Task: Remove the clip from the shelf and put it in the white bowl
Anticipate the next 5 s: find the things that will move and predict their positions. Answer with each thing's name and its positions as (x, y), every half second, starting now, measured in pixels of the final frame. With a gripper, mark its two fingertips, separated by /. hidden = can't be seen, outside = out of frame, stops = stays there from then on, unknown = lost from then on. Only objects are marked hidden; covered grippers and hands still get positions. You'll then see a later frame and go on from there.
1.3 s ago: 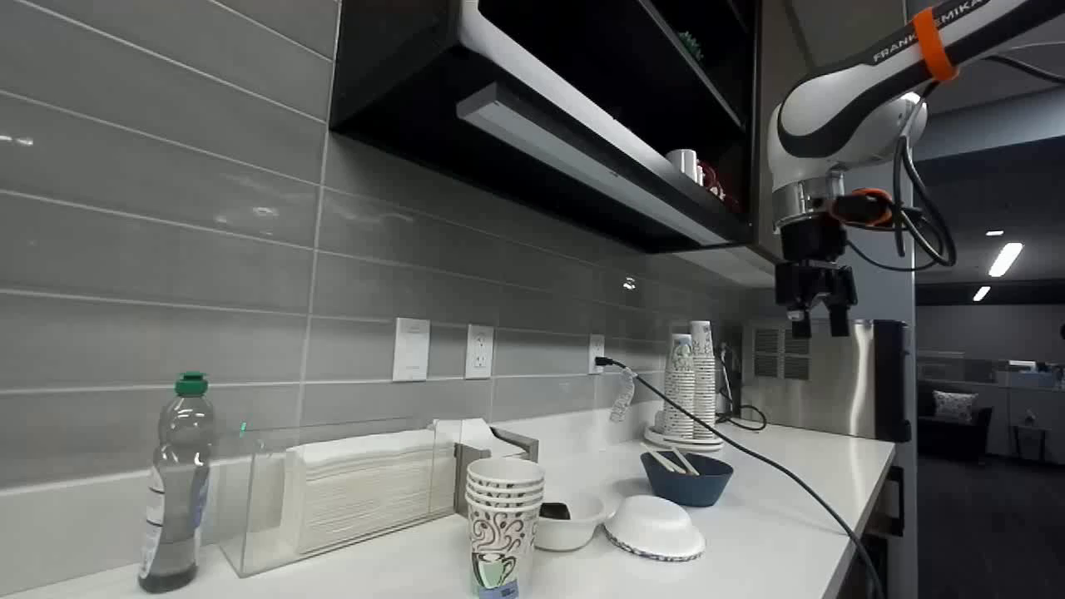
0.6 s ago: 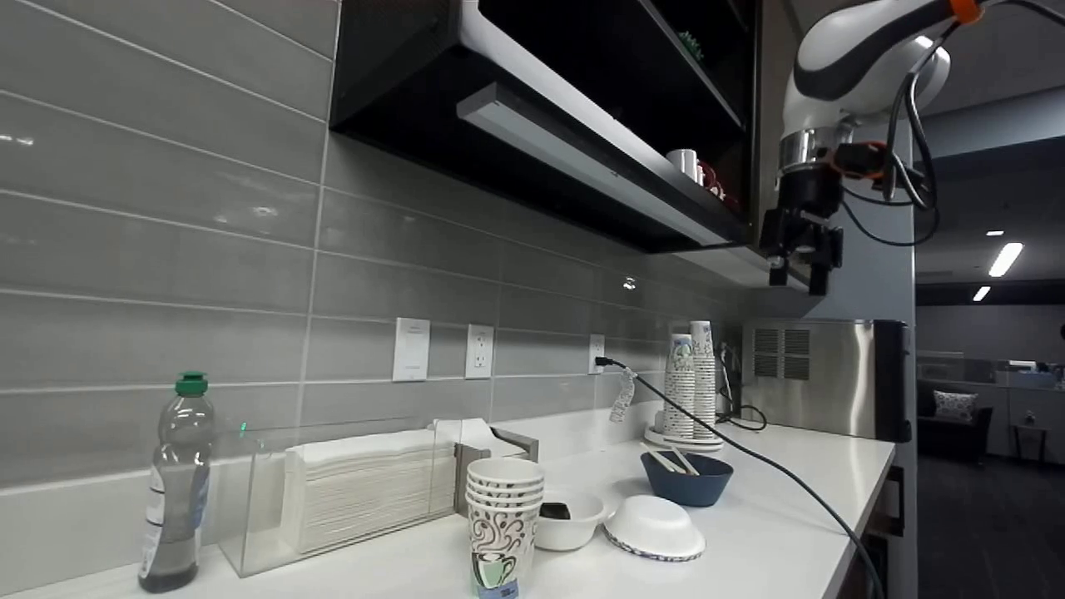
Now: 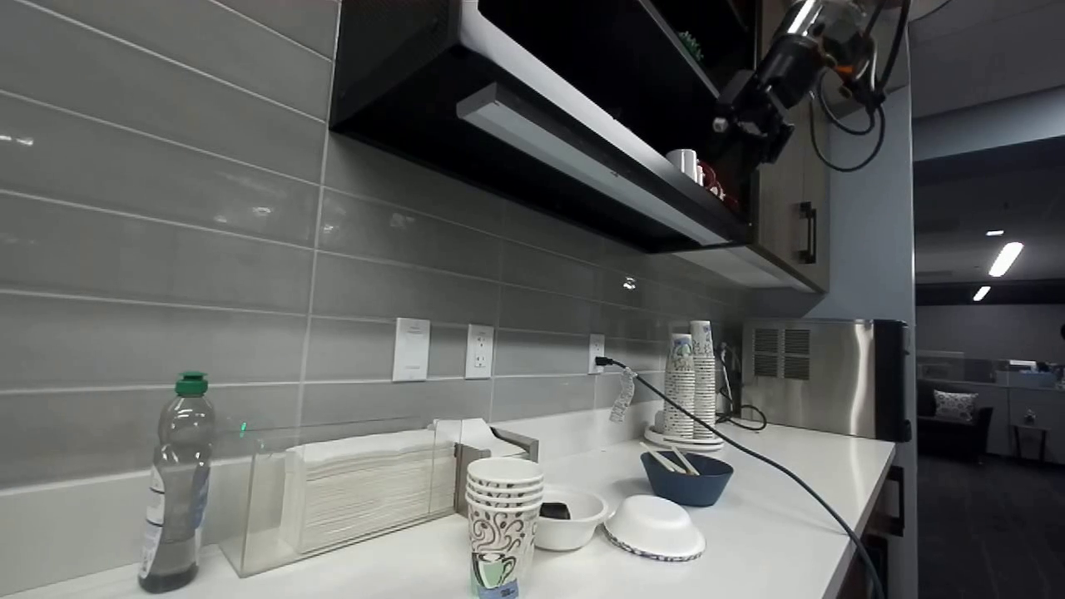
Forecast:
black binder clip: hidden hidden hidden hidden hidden hidden hidden (625, 108) (674, 116) (720, 162) (703, 242)
gripper: (737, 178)/(709, 149) (696, 116)/(673, 81) (690, 96)/(667, 59) (640, 102)/(614, 70) (628, 119)/(600, 92) (623, 120)/(603, 104) (615, 117)/(607, 112) (622, 95)/(615, 89) (677, 97)/(670, 90) (724, 166)/(716, 160) (701, 274)/(690, 270)

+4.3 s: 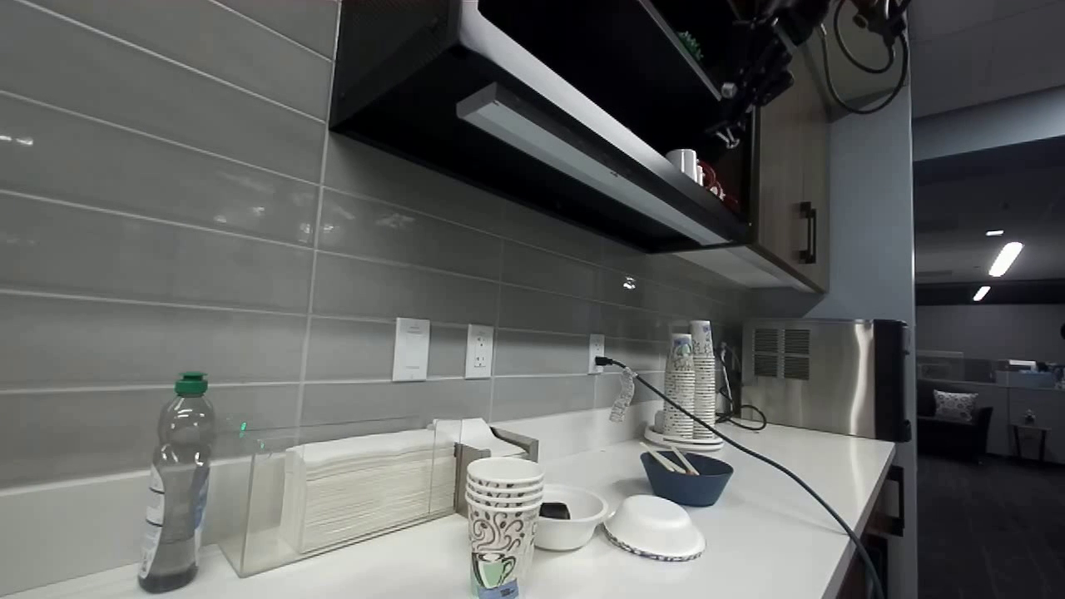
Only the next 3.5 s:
black binder clip: (726, 135) (709, 215) (692, 295) (666, 352) (632, 412) (594, 434) (579, 429) hidden
gripper: (727, 125)/(719, 118) (709, 247)/(699, 242) (695, 309)/(685, 305) (688, 325)/(678, 320) (643, 410)/(632, 408) (593, 432)/(583, 430) (582, 427)/(561, 423) (626, 413)/(591, 397)

